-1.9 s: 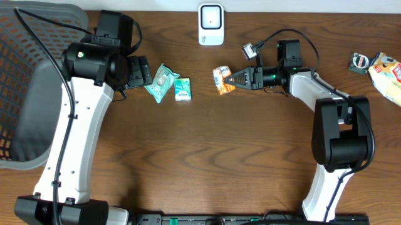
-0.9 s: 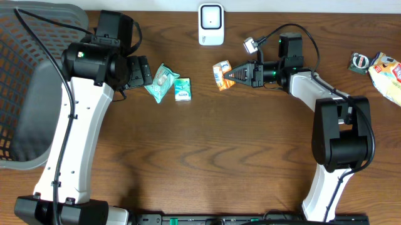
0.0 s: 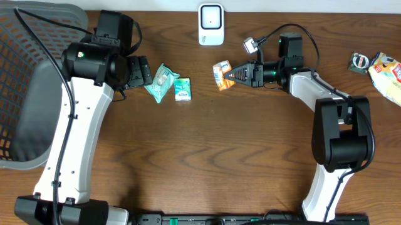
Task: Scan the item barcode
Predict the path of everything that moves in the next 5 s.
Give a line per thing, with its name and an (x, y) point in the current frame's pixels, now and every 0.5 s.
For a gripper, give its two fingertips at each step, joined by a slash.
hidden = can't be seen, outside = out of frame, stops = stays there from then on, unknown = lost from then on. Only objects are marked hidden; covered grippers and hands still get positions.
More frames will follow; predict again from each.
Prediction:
orange tissue pack: (224, 76) (221, 78) (222, 84) (228, 89) hidden hidden hidden hidden hidden (353, 75) (350, 76)
robot's right gripper: (225, 75)/(225, 75) (224, 75)/(224, 75) (219, 92)/(219, 92) (240, 70)/(240, 70) (228, 32)/(228, 32) outside (219, 12)/(219, 12) (235, 3)/(235, 3) (325, 35)/(325, 35) (344, 60)/(376, 60) (296, 50)/(321, 53)

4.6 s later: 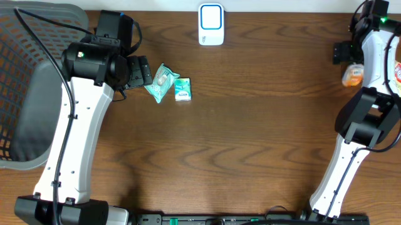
robot's right gripper: (338, 58)/(370, 59) (284, 49)/(307, 52) (227, 57)/(249, 57) (193, 76)/(215, 69) (173, 88)/(195, 77) (172, 84)/(196, 75) (173, 82)/(197, 73) (173, 79)/(197, 71) (174, 79)/(199, 71) (171, 82)/(196, 74) (170, 86)/(195, 76)

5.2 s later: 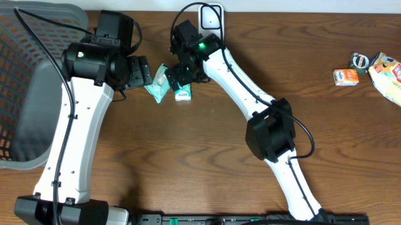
teal Kleenex tissue pack: (182, 89) (182, 89) (183, 89) (183, 89) (188, 89) (213, 87) (208, 86) (206, 86) (206, 86) (206, 86) hidden
robot's right gripper: (171, 85)/(196, 76) (172, 85)/(197, 76) (178, 82)/(193, 78) (182, 83)/(182, 83) (187, 87)/(187, 87) (219, 83)/(219, 83) (194, 84)/(221, 80) (193, 82)/(214, 79) (188, 80)/(207, 77) (191, 80)/(207, 77) (199, 84)/(201, 83)

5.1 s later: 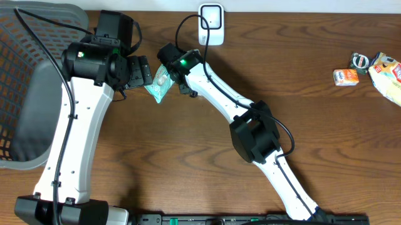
teal Kleenex tissue pack: hidden (202, 83) (195, 90) (183, 101) (181, 102) (181, 103) (181, 103) (181, 103) (180, 103) (204, 98) (215, 96)
robot's right gripper: (201, 84)/(201, 84) (205, 83)/(205, 83) (192, 76)/(192, 76) (200, 93)/(200, 93) (211, 87)/(215, 87) (178, 102)/(191, 97) (174, 95)/(184, 91) (166, 98)/(178, 93) (170, 102)/(180, 98) (200, 96)/(207, 93) (196, 96)/(207, 92)

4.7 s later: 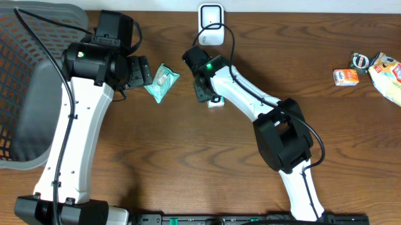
teal Kleenex tissue pack: (216, 96) (215, 96) hidden hidden hidden hidden (206, 99) (210, 99) stops
robot's right gripper: (205, 94)/(217, 91) (194, 98)/(206, 93) (198, 94)/(212, 89) (204, 95)/(214, 92) (210, 92)/(210, 92) (201, 90)/(201, 90) (200, 83)/(200, 83) (213, 92)/(213, 92) (221, 93)/(231, 96) (212, 91)/(226, 91) (210, 95)/(223, 95)

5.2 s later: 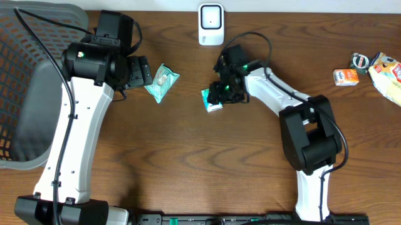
teal Kleenex tissue pack: (212, 99) (212, 99) (221, 78) (215, 70) (225, 71) (235, 71) (234, 71) (227, 74) (225, 75) (222, 76) (219, 77)
robot's right gripper: (208, 100)/(219, 100) (213, 99)/(213, 99) (221, 77)/(221, 77) (216, 72)/(216, 72) (234, 72)/(234, 72) (236, 72)/(236, 72) (235, 72)/(235, 72) (228, 75)/(228, 75) (222, 77)/(222, 77) (222, 77)/(222, 77) (217, 82)/(217, 82)

